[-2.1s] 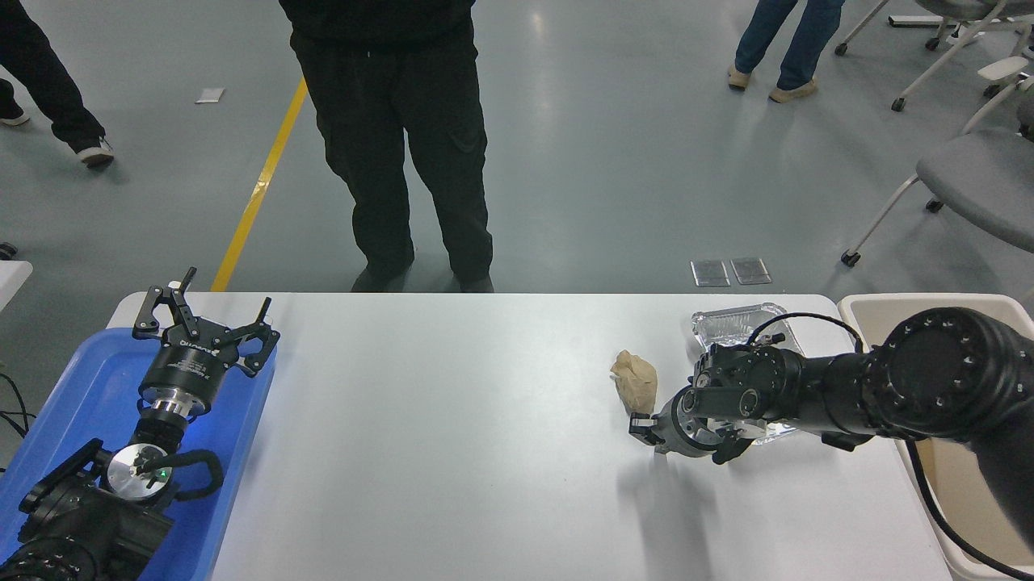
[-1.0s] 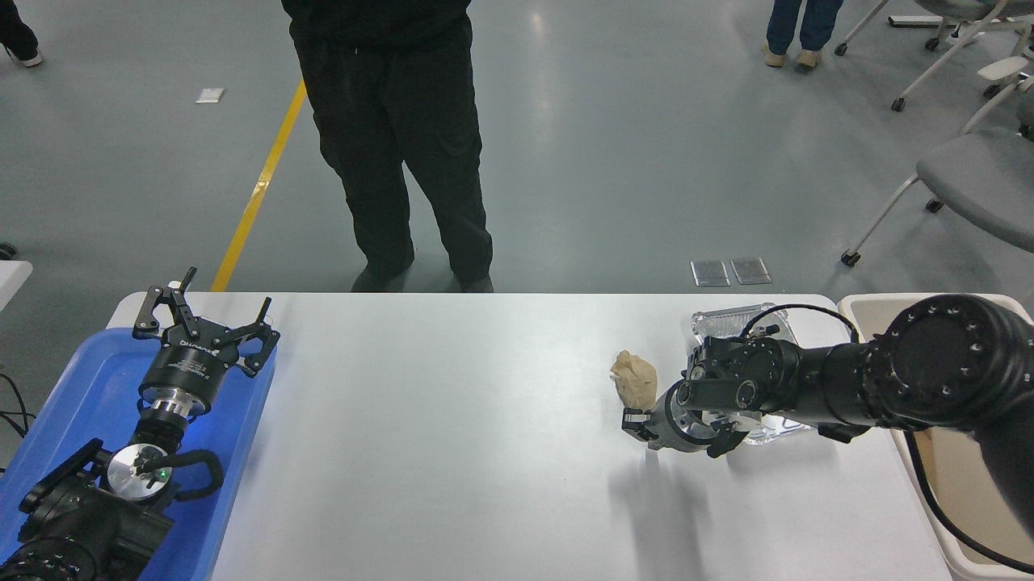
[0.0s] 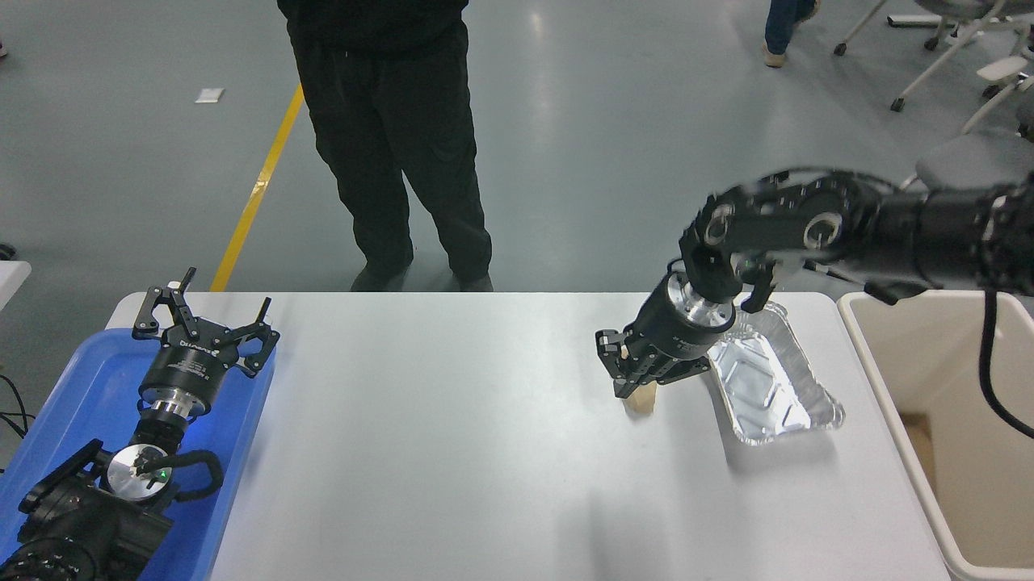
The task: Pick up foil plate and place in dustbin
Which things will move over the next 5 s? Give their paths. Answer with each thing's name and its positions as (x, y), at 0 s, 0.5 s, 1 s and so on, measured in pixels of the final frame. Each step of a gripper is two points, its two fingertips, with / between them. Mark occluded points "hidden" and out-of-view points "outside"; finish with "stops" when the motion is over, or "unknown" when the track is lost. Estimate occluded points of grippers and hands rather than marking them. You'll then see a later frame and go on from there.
aluminium foil tray: (764, 373) (764, 373) (764, 373) (764, 373) (764, 373) (764, 373) (764, 373) (764, 373) (756, 373) (749, 373) (747, 360)
robot's right gripper: (626, 403)/(626, 403) (656, 255)/(678, 255) (651, 190)/(745, 186) (678, 209)/(772, 204) (739, 310)/(818, 301) (782, 350)/(851, 345) (795, 364)/(857, 365) (796, 373)/(845, 376) (804, 389)/(827, 392) (796, 401)/(796, 401) (790, 393)/(790, 393)

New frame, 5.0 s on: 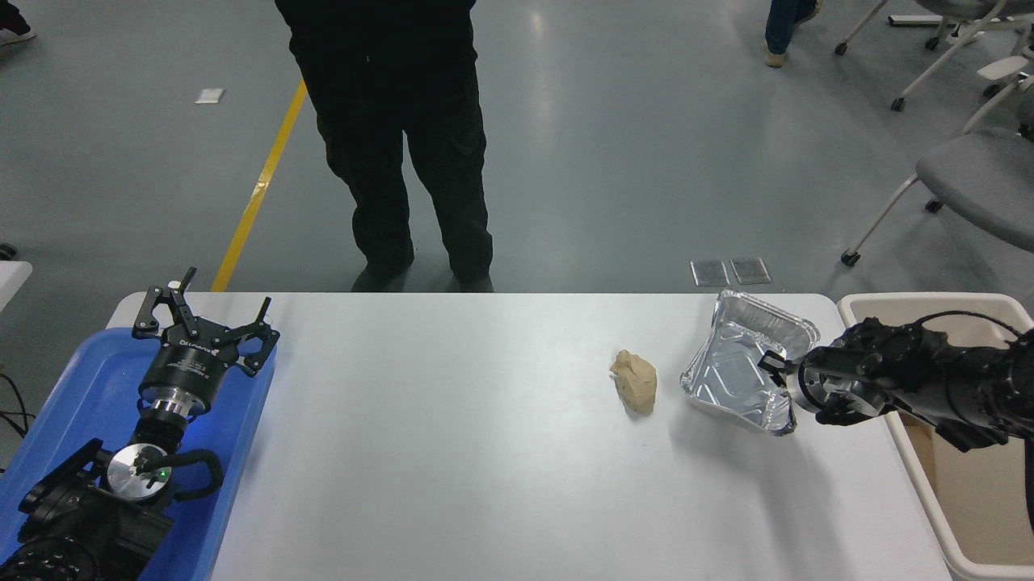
aluminium foil tray: (748, 361) (734, 338) (703, 298) (726, 238) (839, 218) (974, 256) (1021, 323) (1018, 372) (989, 417) (934, 480) (940, 510)
robot's right gripper: (790, 396)/(790, 396) (785, 371)/(785, 371) (760, 324)/(760, 324) (781, 251)/(781, 251) (869, 245)/(869, 245) outside outside outside outside outside outside

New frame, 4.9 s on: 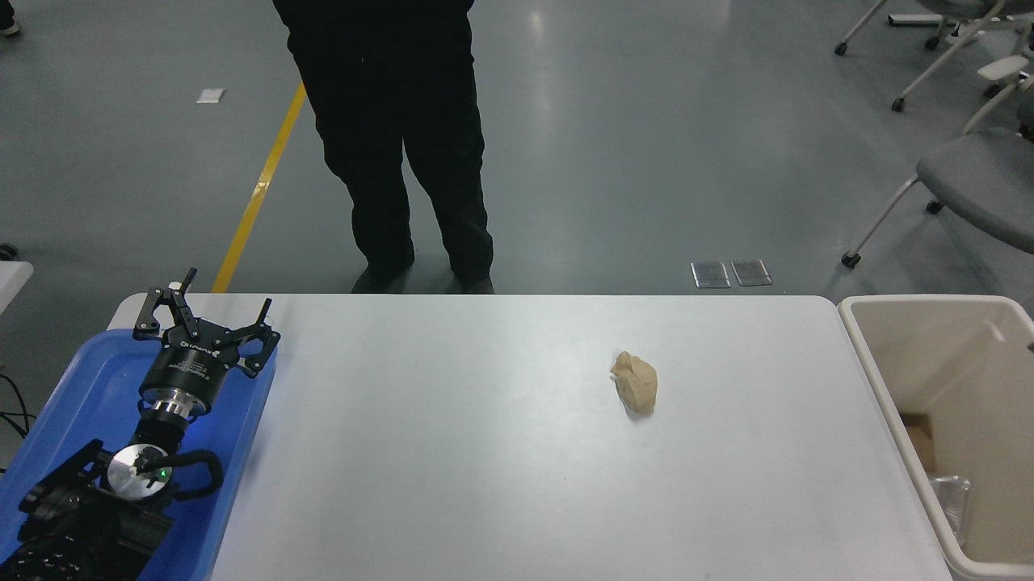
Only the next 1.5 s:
robot's right gripper: outside (985, 340)/outside (866, 288)/(952, 320) (760, 248)/(855, 252)

